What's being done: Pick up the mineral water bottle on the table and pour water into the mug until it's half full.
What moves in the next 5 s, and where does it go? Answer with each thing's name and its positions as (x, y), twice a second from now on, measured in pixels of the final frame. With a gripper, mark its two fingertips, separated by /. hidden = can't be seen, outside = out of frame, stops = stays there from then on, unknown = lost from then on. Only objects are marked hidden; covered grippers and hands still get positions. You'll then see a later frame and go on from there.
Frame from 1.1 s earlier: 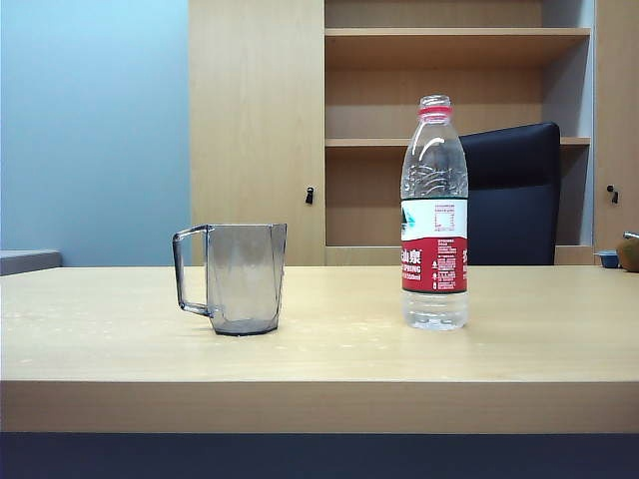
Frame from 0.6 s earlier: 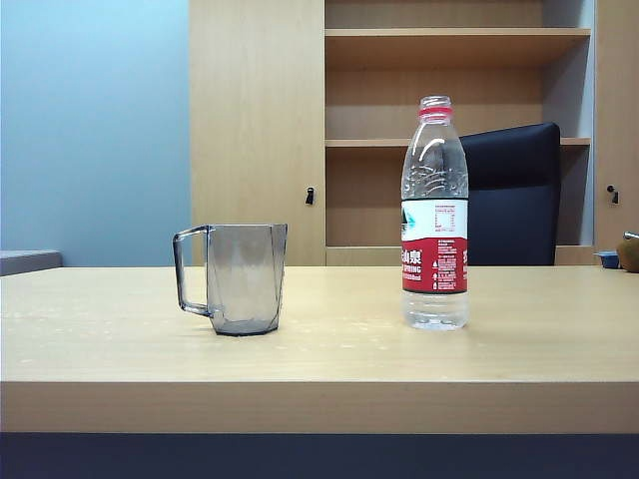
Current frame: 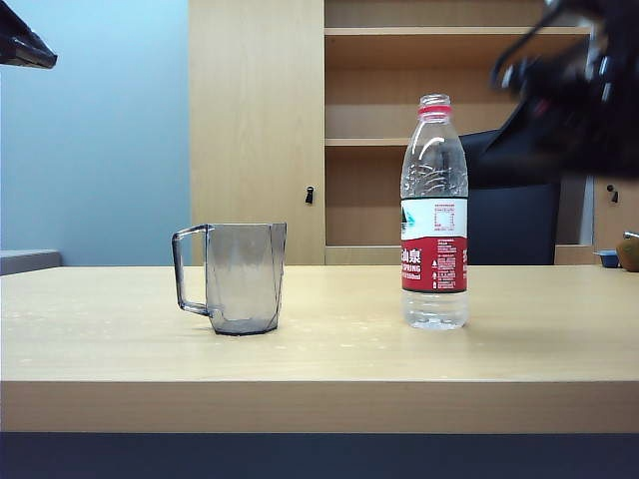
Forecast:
clear water bottle with red label: (434, 217) (432, 217) (424, 211) (406, 183) (381, 168) (383, 175) (380, 171) (388, 166) (385, 164) (380, 163) (401, 206)
robot's right gripper: (489, 155)/(523, 164) (408, 260)/(480, 262) (386, 249)/(436, 250) (385, 222)/(420, 208) (389, 208)/(406, 177) (410, 210)/(407, 173) (411, 203)/(400, 166) (423, 193)/(409, 157) (420, 192)/(406, 155) (409, 197)/(406, 159) (379, 245)/(420, 237)

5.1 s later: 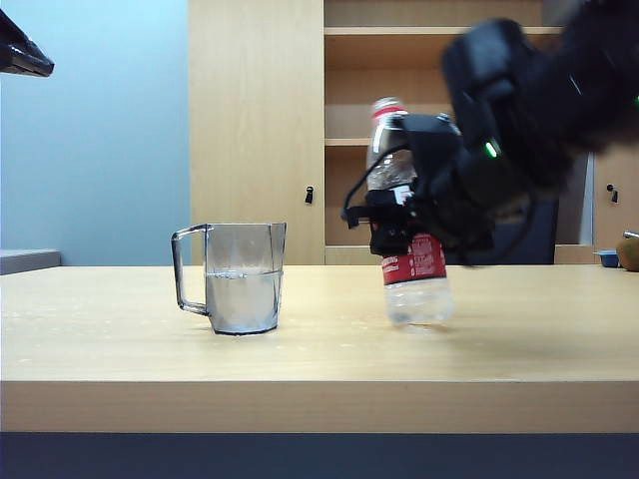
clear water bottle with red label: (405, 215) (418, 216) stops
robot's left gripper: (48, 69)/(48, 69) (48, 68)/(48, 68) outside outside outside outside outside outside stops
robot's right gripper: (378, 247)/(420, 247) (374, 266)/(446, 272) (430, 217)/(510, 228) (486, 139)/(495, 141) outside outside (467, 111)/(469, 111) (497, 271)/(498, 271) (635, 194)/(636, 195) outside outside

